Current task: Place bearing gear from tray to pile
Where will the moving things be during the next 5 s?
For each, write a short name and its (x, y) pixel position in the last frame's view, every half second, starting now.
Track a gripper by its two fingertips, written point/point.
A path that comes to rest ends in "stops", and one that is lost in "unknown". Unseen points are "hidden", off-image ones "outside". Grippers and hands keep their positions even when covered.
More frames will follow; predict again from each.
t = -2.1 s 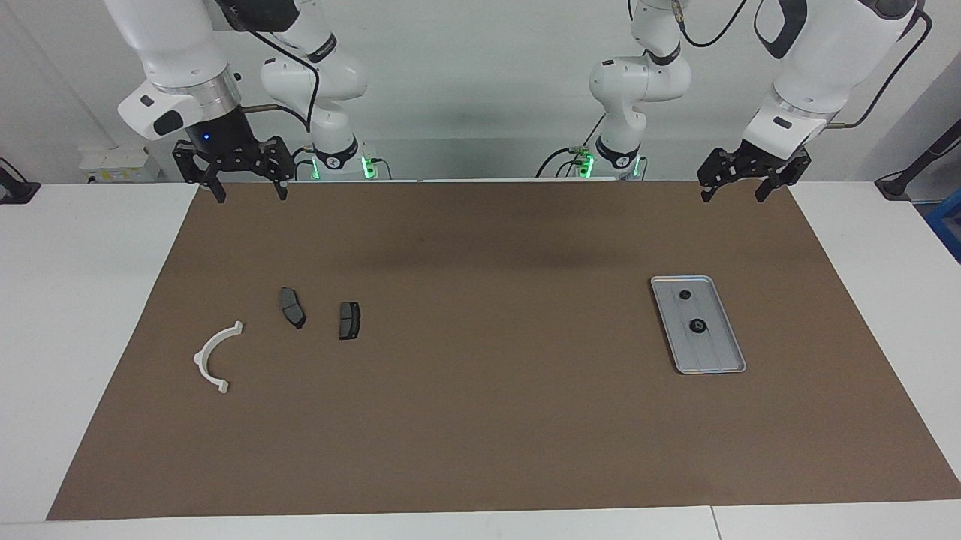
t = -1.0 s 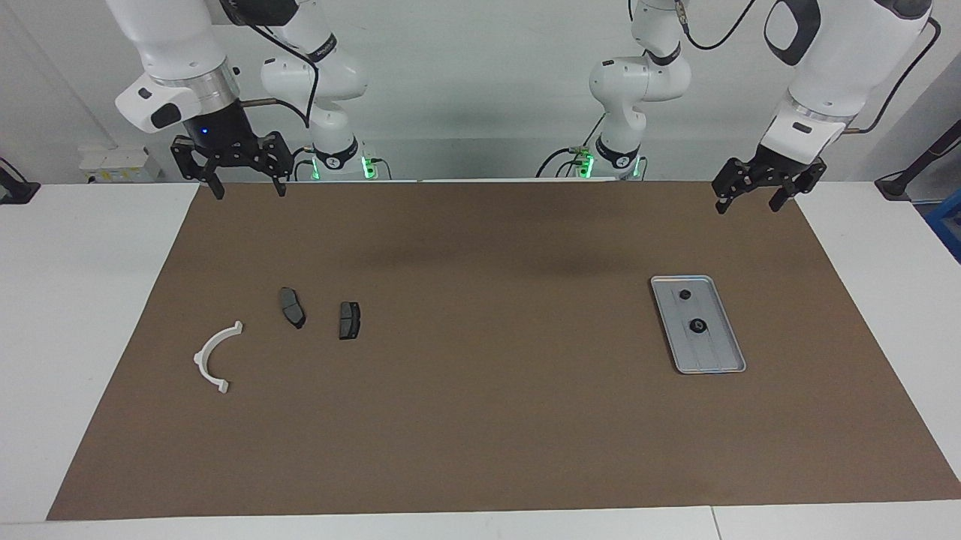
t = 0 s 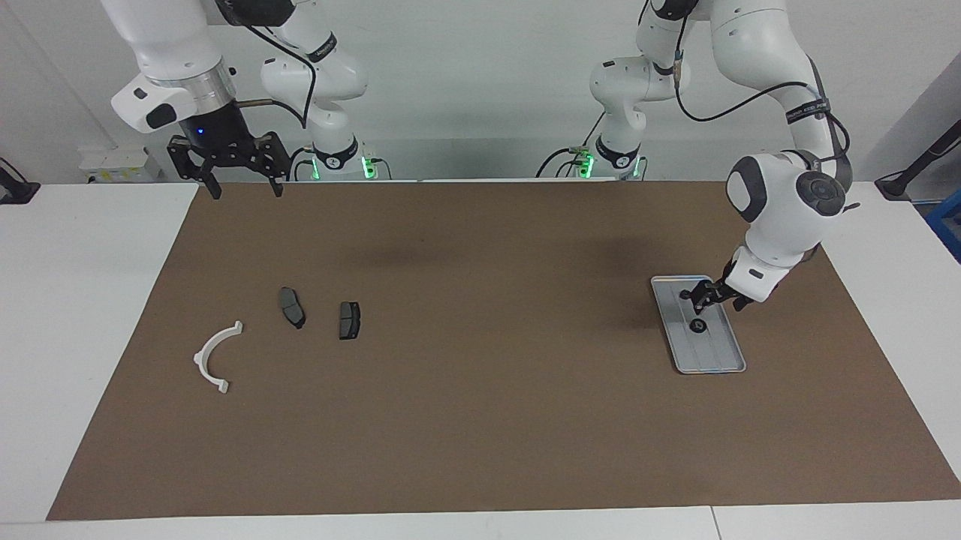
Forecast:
larger black bearing gear: (698, 326) (698, 326) (698, 326) (698, 325) (670, 322) (561, 314) (524, 315) (526, 319) stops
robot's left gripper: (700, 315)/(730, 312) (691, 325)/(715, 321) (689, 326)/(713, 323) (689, 327)/(707, 324) (675, 325)/(689, 321) (545, 314)/(557, 308) (518, 320)/(530, 314) (515, 324)/(534, 315) (542, 313)/(577, 300) (650, 294)/(687, 292) (684, 299)/(708, 298)
robot's right gripper: (220, 195)/(277, 193) (220, 195)/(277, 193) (220, 195)/(277, 193) (220, 195)/(277, 193) (220, 195)/(277, 193) (220, 195)/(277, 193) (221, 195)/(278, 192) (223, 196)/(279, 194) (227, 196)/(282, 194) (320, 205)/(371, 206) (435, 250)/(479, 255)

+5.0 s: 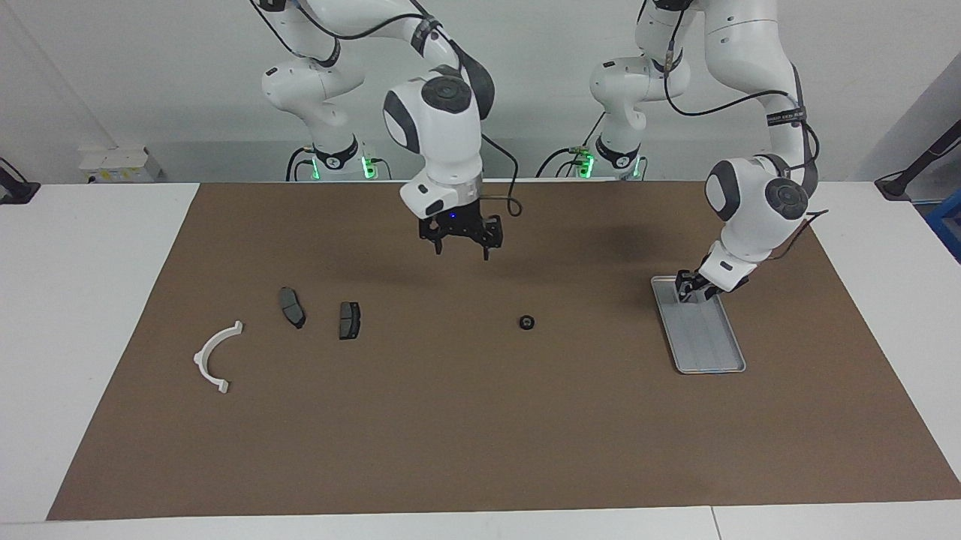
larger black bearing gear: (527, 322) (527, 322) (527, 322) (527, 322) (527, 322) (527, 322) (526, 322) (523, 321) (447, 316) (340, 332) (305, 383)
smaller black bearing gear: (685, 294) (685, 294) (685, 294) (705, 277) (694, 264) (690, 264) (692, 261) (694, 258) (659, 260) (585, 276) (512, 308)
robot's left gripper: (683, 299)/(708, 298) (673, 296)/(697, 294) (680, 296)/(689, 295) (704, 277)/(714, 276) (687, 264)/(697, 262) (687, 264)/(697, 262) (691, 260)/(701, 257) (691, 258)/(701, 255) (655, 261)/(664, 258) (530, 270)/(540, 266) (510, 313)/(518, 309)
robot's right gripper: (437, 251)/(481, 256) (498, 283)/(538, 292) (506, 306)/(545, 315) (503, 314)/(542, 324) (504, 315)/(543, 325) (508, 315)/(543, 324) (518, 320)/(533, 323) (513, 317)/(527, 321) (392, 299)/(411, 299) (301, 346)/(320, 342) (293, 385)/(310, 381)

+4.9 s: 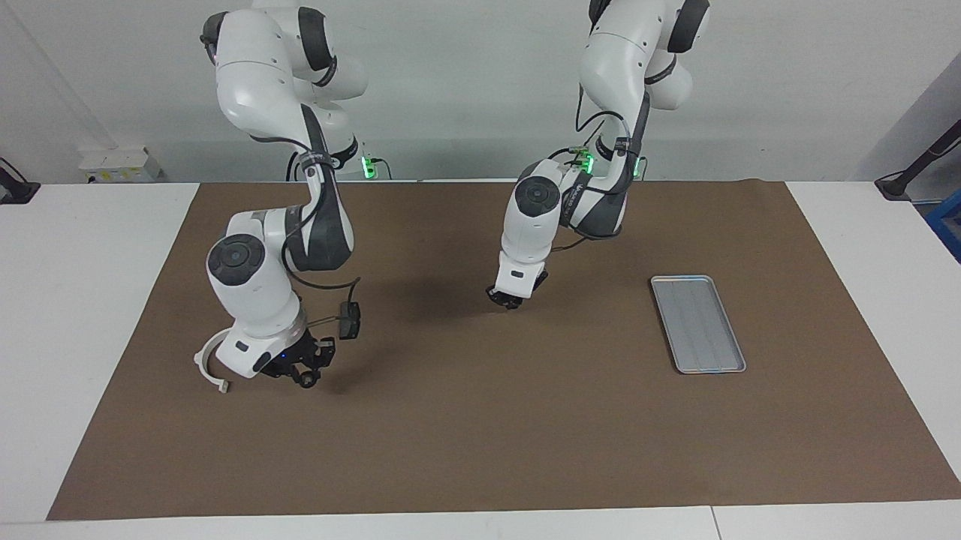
larger black bearing gear: (306, 380) (299, 393) stops
smaller black bearing gear: (510, 306) (516, 313) (519, 312) (520, 312) (520, 312) (520, 312) (520, 312) (520, 312) (520, 312) (519, 312) (492, 323)
robot's left gripper: (507, 308)/(515, 304) (513, 316)/(521, 312) (523, 315)/(556, 297) (641, 259)/(680, 243) (698, 215)/(741, 205) (707, 228)/(750, 219) (698, 226)/(742, 219) stops
robot's right gripper: (299, 378)/(316, 374) (291, 397)/(308, 393) (291, 399)/(311, 395) (315, 362)/(362, 355) (462, 289)/(506, 293) (505, 296)/(545, 300) (502, 307)/(541, 312) (505, 313)/(538, 318) (502, 316)/(534, 320) (513, 318)/(523, 319) (493, 320)/(503, 321)

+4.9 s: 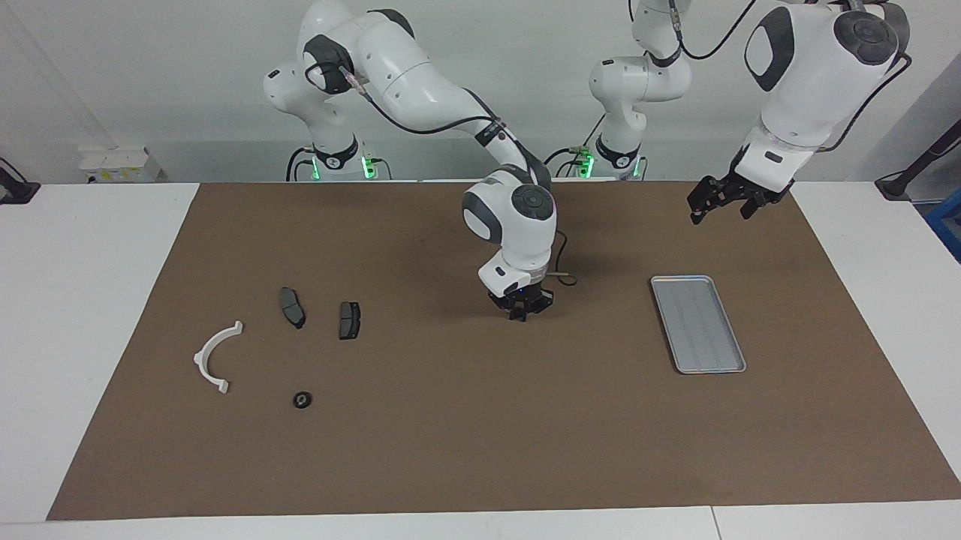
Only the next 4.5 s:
smaller black bearing gear: (518, 314) (411, 352) (357, 377) (350, 378) stops
robot's right gripper: (507, 317)/(516, 318) (406, 355)/(417, 354) (355, 380)/(366, 379) (341, 386)/(352, 385) (330, 385)/(362, 382) (319, 384)/(364, 380) (302, 384)/(348, 382) (253, 327)/(304, 323) (233, 206)/(287, 203) (229, 185)/(283, 182)

